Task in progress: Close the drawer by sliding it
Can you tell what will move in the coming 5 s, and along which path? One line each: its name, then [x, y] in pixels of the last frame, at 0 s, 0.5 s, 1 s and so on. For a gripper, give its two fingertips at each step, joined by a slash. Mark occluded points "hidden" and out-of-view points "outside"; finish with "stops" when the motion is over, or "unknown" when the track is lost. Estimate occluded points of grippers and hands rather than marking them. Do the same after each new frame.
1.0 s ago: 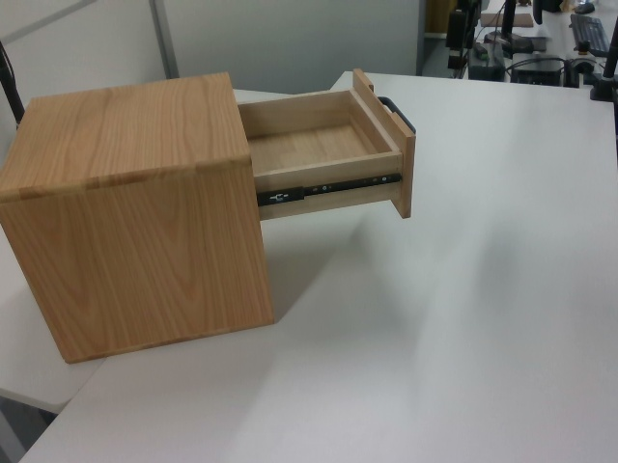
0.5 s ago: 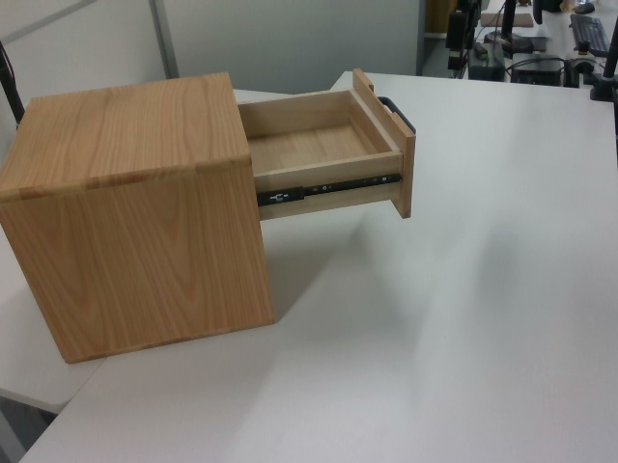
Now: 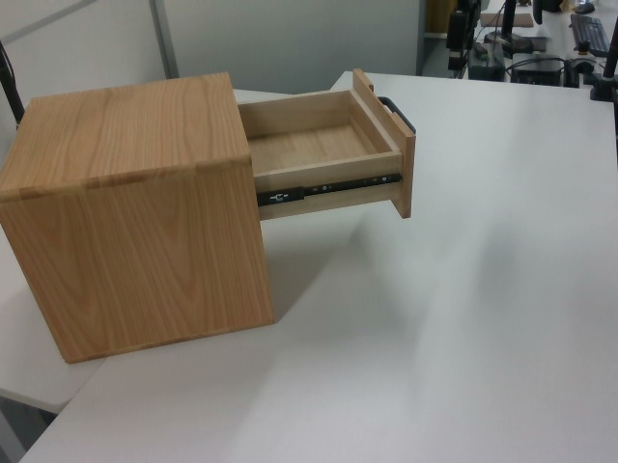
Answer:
wooden drawer with black handle: [324, 150] [324, 150] [324, 150] [292, 153] [249, 159] [214, 164] [195, 166] [188, 168] stops
gripper: [466, 51]/[455, 70] [456, 74]/[462, 91] [422, 116]/[422, 119] [377, 134]/[377, 135] [328, 133]/[327, 134] [296, 140]/[294, 141] [273, 143]/[271, 143] [267, 144]/[267, 144] [278, 121]/[277, 121] [407, 95]/[396, 102] [489, 72]/[467, 96]

